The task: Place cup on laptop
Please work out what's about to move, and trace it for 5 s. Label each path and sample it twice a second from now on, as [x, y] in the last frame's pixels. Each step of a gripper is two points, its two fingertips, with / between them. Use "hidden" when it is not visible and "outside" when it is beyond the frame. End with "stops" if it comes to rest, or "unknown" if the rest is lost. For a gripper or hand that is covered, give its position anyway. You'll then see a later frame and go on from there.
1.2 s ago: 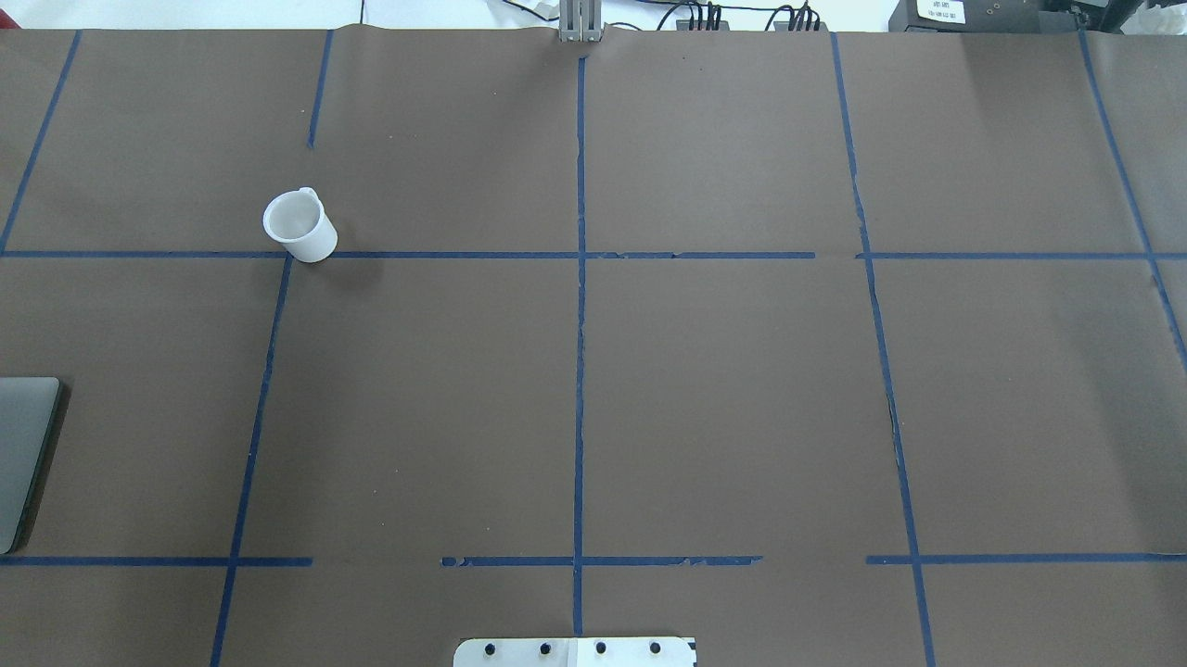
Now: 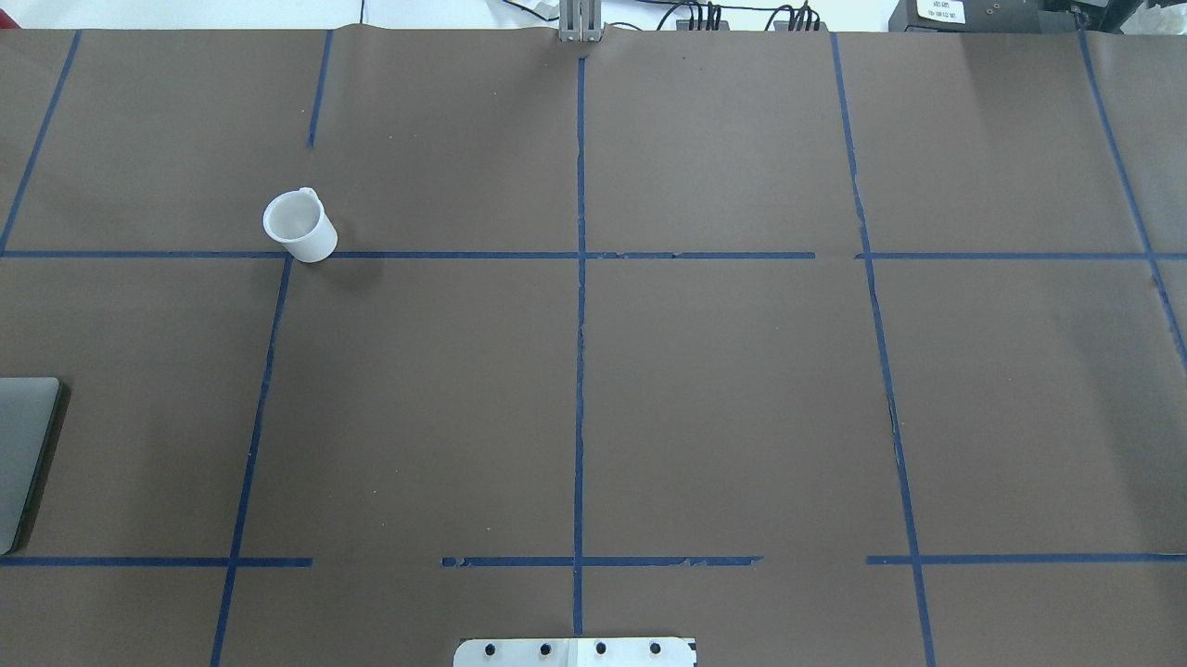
white cup: [300, 224] [300, 224] [300, 224] [300, 224] [300, 224] [277, 219] [223, 233] [135, 280] hidden hidden hidden
robot's left gripper: outside [130, 203]/[197, 197] [246, 212]/[309, 201] [279, 197]/[340, 189] [284, 209]/[342, 205] [300, 207]/[313, 206] [243, 204]/[254, 203] [68, 293]/[80, 294] outside outside outside

